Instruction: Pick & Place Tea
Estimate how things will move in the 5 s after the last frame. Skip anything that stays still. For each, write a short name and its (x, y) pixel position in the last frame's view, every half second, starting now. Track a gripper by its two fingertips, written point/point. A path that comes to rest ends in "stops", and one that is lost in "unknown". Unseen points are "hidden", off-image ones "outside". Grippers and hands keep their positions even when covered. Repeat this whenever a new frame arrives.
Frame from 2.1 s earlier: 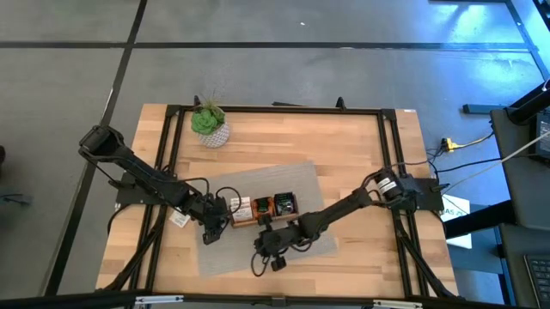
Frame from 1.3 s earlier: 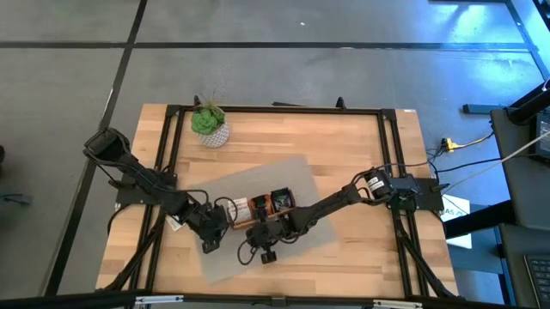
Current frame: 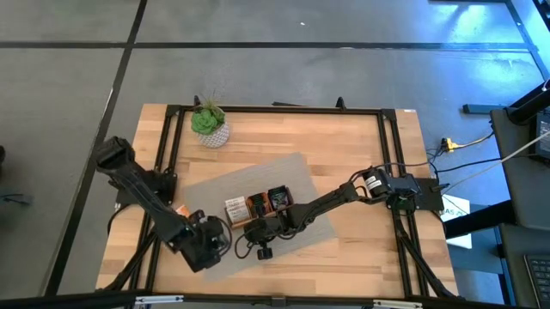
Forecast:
robot's left gripper: (218, 236)/(221, 243) (211, 237)/(215, 243) (220, 251)/(223, 257) (216, 260)/(217, 267) (214, 257)/(216, 264) (214, 250)/(216, 257) (218, 248)/(219, 256) stops
robot's right gripper: (249, 235)/(249, 232) (249, 235)/(248, 232) (248, 235)/(247, 232) (244, 240)/(244, 237) (242, 242)/(242, 239) (234, 248)/(235, 245) (234, 246)/(235, 243) (236, 244)/(238, 241) (235, 245)/(240, 236) (233, 248)/(238, 240) (236, 246)/(238, 242)

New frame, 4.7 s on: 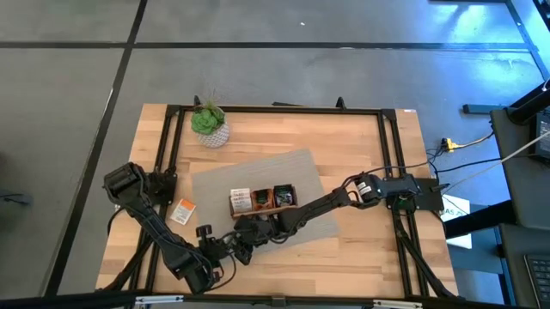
robot's left gripper: (221, 247)/(223, 254) (222, 247)/(223, 254) (216, 252)/(217, 260) (224, 244)/(226, 252) (230, 234)/(233, 241) stops
robot's right gripper: (232, 250)/(236, 242) (235, 245)/(236, 244) (236, 246)/(236, 246) (255, 233)/(255, 233) (293, 213)/(293, 213) (289, 200)/(289, 200) (288, 193)/(288, 193) (289, 198)/(289, 197) (288, 193)/(288, 193) (288, 201)/(288, 198) (292, 193)/(292, 189)

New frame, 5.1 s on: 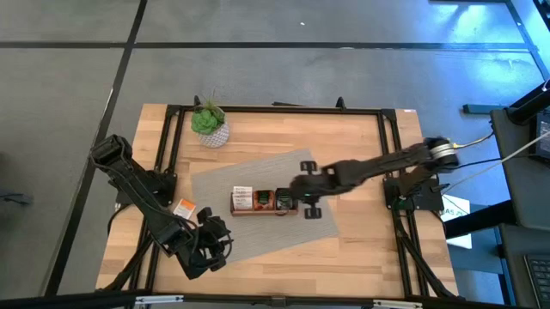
gray placemat: (260, 205) (261, 206) (261, 206) (262, 208) (265, 211) (267, 212) stops
wooden tea organizer box: (265, 203) (265, 203) (265, 203) (265, 204) (268, 209) (273, 209) (277, 210) (280, 210) (280, 208) (281, 204) (282, 203)
robot's left gripper: (231, 233)/(233, 240) (222, 242)/(225, 248) (214, 235)/(219, 241) (213, 222)/(218, 227) (221, 206)/(225, 212) (238, 215)/(242, 221) (239, 227)/(242, 233) stops
robot's right gripper: (297, 194)/(296, 190) (308, 189)/(309, 185) (312, 187)/(312, 183) (318, 197)/(319, 193) (324, 209)/(325, 205) (323, 208)/(324, 205) (318, 207)/(319, 203) (317, 231)/(317, 227) (310, 234)/(310, 230) (311, 220)/(312, 216) (307, 222)/(308, 218)

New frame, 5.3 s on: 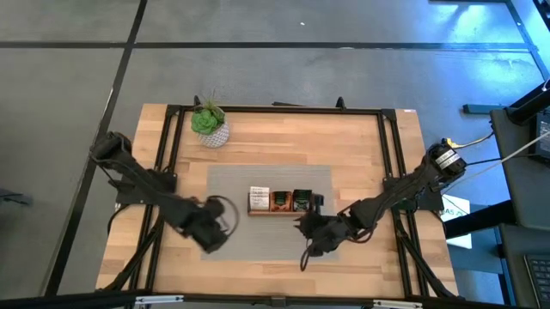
white and orange tea packet: hidden hidden (183, 212) (183, 212) (183, 212) (183, 211) (182, 209) (182, 209) (182, 208) (181, 210) (183, 224)
robot's left gripper: (217, 221)/(221, 227) (188, 224)/(193, 228) (182, 226)/(187, 231) (182, 225)/(187, 229) (186, 221)/(192, 225) (180, 220)/(186, 223) (178, 218)/(184, 222) (178, 217)/(183, 222) (181, 220)/(181, 221) (181, 224)/(181, 224) (186, 243)/(186, 243)
robot's right gripper: (296, 226)/(296, 221) (286, 216)/(286, 212) (281, 216)/(282, 212) (280, 217)/(280, 213) (279, 219)/(279, 214) (277, 223)/(277, 218) stops

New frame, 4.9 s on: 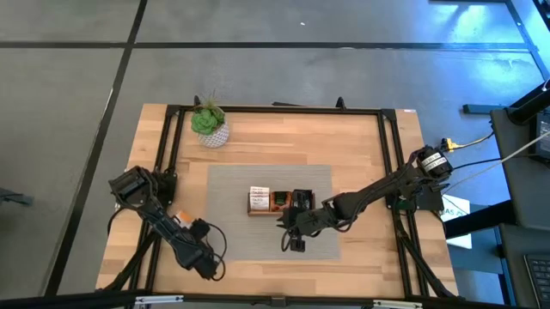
white and orange tea packet: (181, 221) (192, 236) (204, 240) (212, 244) (219, 247) (223, 248) (224, 249) hidden hidden hidden (242, 233)
robot's left gripper: (182, 236)/(182, 236) (193, 255)/(193, 255) (199, 254)/(199, 254) (213, 254)/(213, 254) (216, 258)/(216, 258) (215, 258)/(215, 258) (214, 260)/(214, 260) (216, 262)/(216, 262) (218, 264)/(218, 264) (220, 262)/(220, 263) (212, 256)/(214, 261)
robot's right gripper: (277, 226)/(277, 221) (276, 226)/(277, 221) (275, 226)/(275, 222) (271, 245)/(270, 240) (260, 243)/(259, 236) (255, 250)/(252, 232) (241, 257)/(238, 240) (233, 262)/(230, 245) (234, 259)/(232, 249) (233, 254)/(233, 253) (242, 238)/(242, 238)

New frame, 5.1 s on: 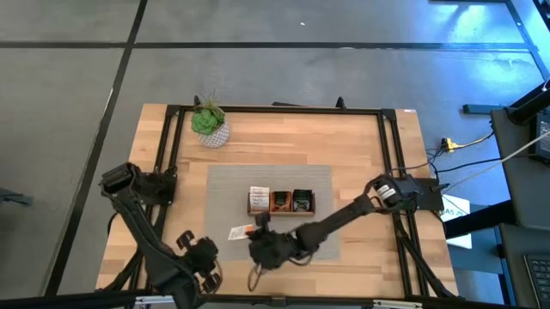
white and orange tea packet: (242, 233) (254, 239) (266, 244) (269, 246) (272, 250) (272, 251) (272, 251) (272, 255) (272, 257) hidden hidden
robot's left gripper: (213, 252)/(216, 257) (226, 245)/(231, 248) (243, 241)/(247, 244) (255, 243)/(259, 246) (262, 248)/(266, 252) (262, 250)/(265, 254) (262, 251)/(264, 254) (263, 253)/(263, 253) (264, 253)/(264, 253) (258, 224)/(258, 224) (256, 203)/(256, 203)
robot's right gripper: (246, 235)/(246, 234) (248, 251)/(247, 251) (272, 251)/(272, 251) (277, 251)/(277, 251) (277, 254)/(277, 253) (279, 255)/(279, 255) (279, 255)/(279, 255) (276, 260)/(276, 259) (276, 261)/(274, 257) (302, 243)/(300, 234) (319, 225)/(318, 214)

